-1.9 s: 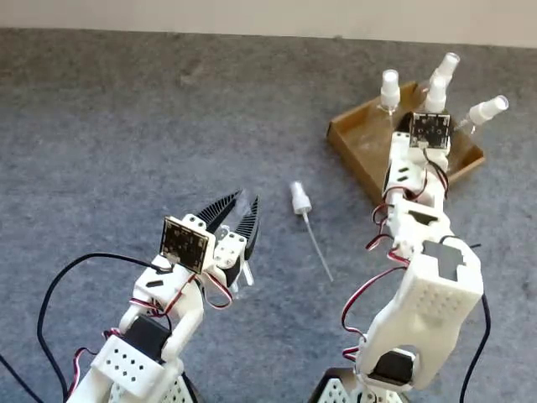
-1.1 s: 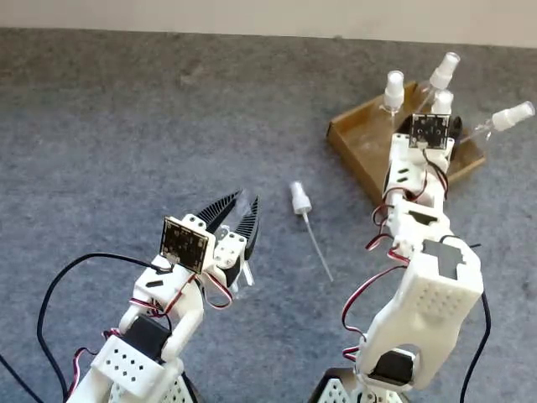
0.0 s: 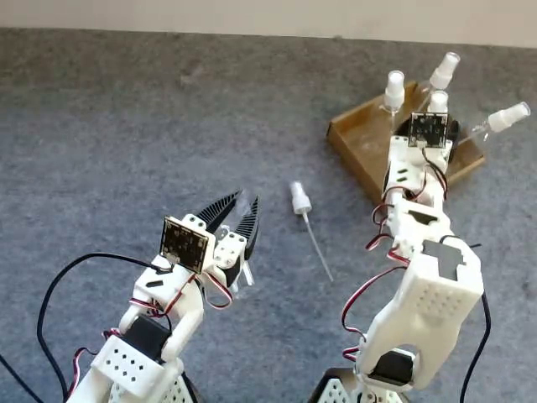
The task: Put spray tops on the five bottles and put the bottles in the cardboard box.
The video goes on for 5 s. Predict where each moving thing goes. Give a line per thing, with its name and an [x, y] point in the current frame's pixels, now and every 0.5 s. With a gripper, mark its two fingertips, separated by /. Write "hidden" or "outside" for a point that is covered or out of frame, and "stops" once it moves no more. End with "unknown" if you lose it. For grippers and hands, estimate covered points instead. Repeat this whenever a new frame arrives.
clear spray bottle with white top: [482, 138] [482, 137] [481, 137] [479, 137] [471, 138] stops
left gripper: [241, 191]/[258, 196] [241, 191]/[258, 196] [241, 191]/[258, 197] [241, 191]/[258, 197] [241, 191]/[257, 197] [239, 191]/[257, 197] [178, 167]/[196, 170] [146, 159]/[164, 159] [135, 159]/[152, 158] [123, 159]/[141, 157] [123, 159]/[141, 157]
right gripper: [409, 118]/[456, 121] [410, 115]/[458, 118] [412, 113]/[460, 116] [414, 109]/[463, 112] [423, 95]/[473, 100] [435, 76]/[487, 84] [394, 94]/[456, 94] [307, 172]/[361, 152] [261, 216]/[308, 194] [215, 260]/[255, 235] [218, 263]/[252, 244]

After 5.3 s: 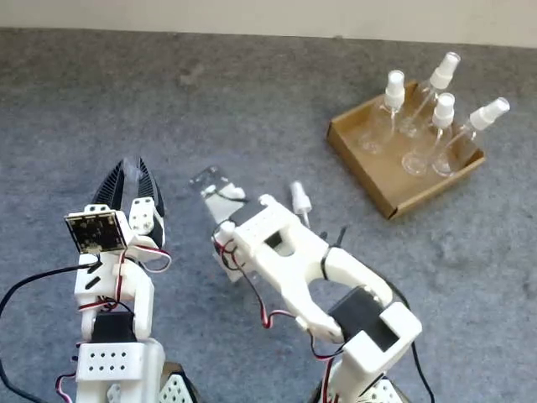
clear bottle without top: [237, 252] [268, 227] [324, 204] [342, 246] [352, 256] [357, 263] [353, 262] [351, 258] [348, 252] [345, 247] [342, 243]
right gripper: [225, 262]/[251, 248] [255, 239]/[283, 225] [309, 220]/[340, 207] [335, 265]/[363, 254] [342, 273]/[370, 262] [347, 280]/[374, 269] [344, 280]/[370, 269] [342, 278]/[370, 267] [339, 271]/[366, 260] [334, 262]/[361, 251] [330, 255]/[357, 244]

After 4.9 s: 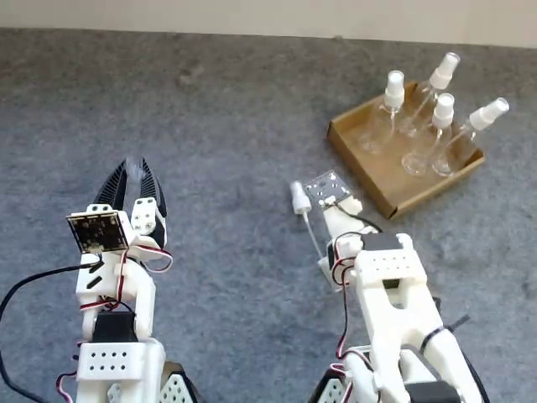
clear bottle without top: [342, 243] hidden hidden hidden hidden hidden [345, 233] stops
left gripper: [127, 159]/[143, 157] [127, 159]/[143, 157] [127, 159]/[143, 157] [138, 161]/[156, 160] [142, 161]/[160, 161] stops
right gripper: [330, 254]/[357, 243] [332, 257]/[358, 246] [334, 257]/[360, 246] [335, 245]/[364, 237] [329, 242]/[361, 234] [324, 239]/[358, 232] [326, 232]/[360, 225] stops

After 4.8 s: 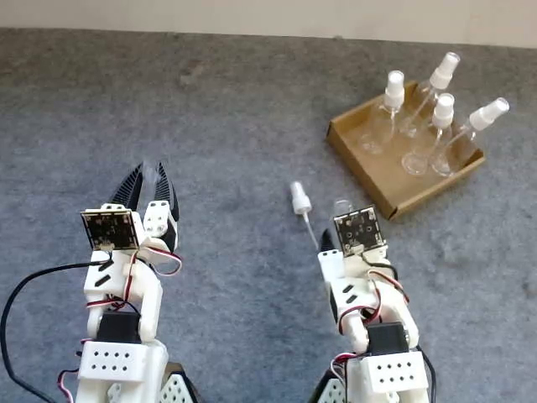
left gripper: [143, 161]/[160, 161] [143, 161]/[160, 161] [143, 161]/[160, 161] [143, 161]/[160, 161] [143, 161]/[160, 161] [165, 170]/[184, 172] [187, 175]/[204, 177] [215, 185]/[232, 189] [233, 192]/[248, 197] [233, 195]/[248, 200] [230, 207]/[246, 213]

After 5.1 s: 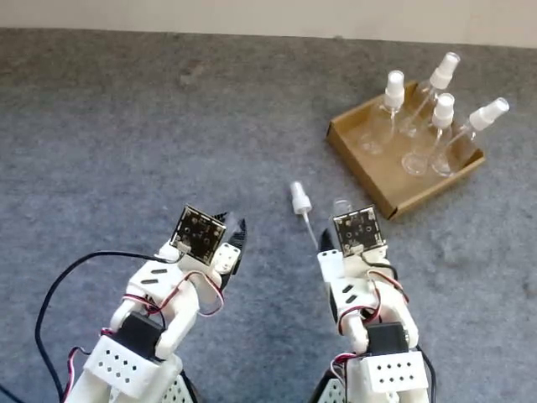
left gripper: [229, 212]/[244, 218] [219, 208]/[234, 214] [220, 205]/[235, 211] [222, 205]/[237, 211] [222, 205]/[237, 211] [221, 205]/[236, 211] [220, 206]/[235, 211] [218, 204]/[234, 210] [231, 215]/[247, 221] [241, 190]/[257, 195] [249, 179]/[272, 181]

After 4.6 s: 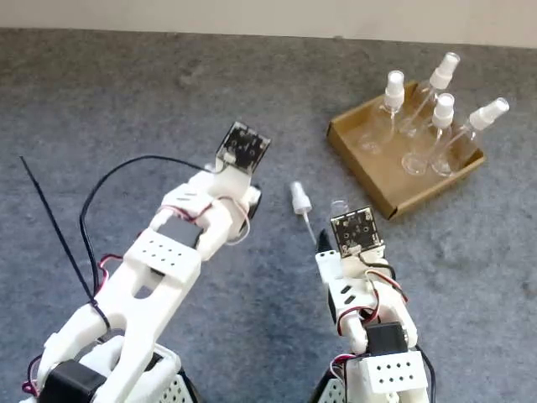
clear bottle without top: [341, 232] [346, 231] [350, 231] [351, 231] [351, 231] [351, 231] [346, 232] [331, 226] [313, 225] [294, 227] [279, 228]
white spray top with tube: [309, 222] [309, 222] [309, 222] [309, 222] [309, 222] [289, 224] [269, 201] [252, 183] [242, 173] [234, 165] [227, 158]
left gripper: [243, 183]/[258, 188] [251, 178]/[276, 180] [259, 172]/[293, 171] [267, 185]/[306, 184] [275, 201]/[319, 202] [274, 201]/[292, 199] [253, 176]/[273, 172] [233, 151]/[255, 145] [221, 139]/[247, 132] [209, 129]/[241, 123] [200, 122]/[237, 116]
right gripper: [323, 228]/[357, 222] [327, 228]/[362, 222] [331, 228]/[367, 222] [332, 228]/[368, 222] [332, 228]/[368, 222] [332, 228]/[368, 222] [328, 228]/[362, 222] [310, 221]/[347, 207] [289, 222]/[326, 203] [267, 225]/[304, 203] [250, 228]/[286, 202]

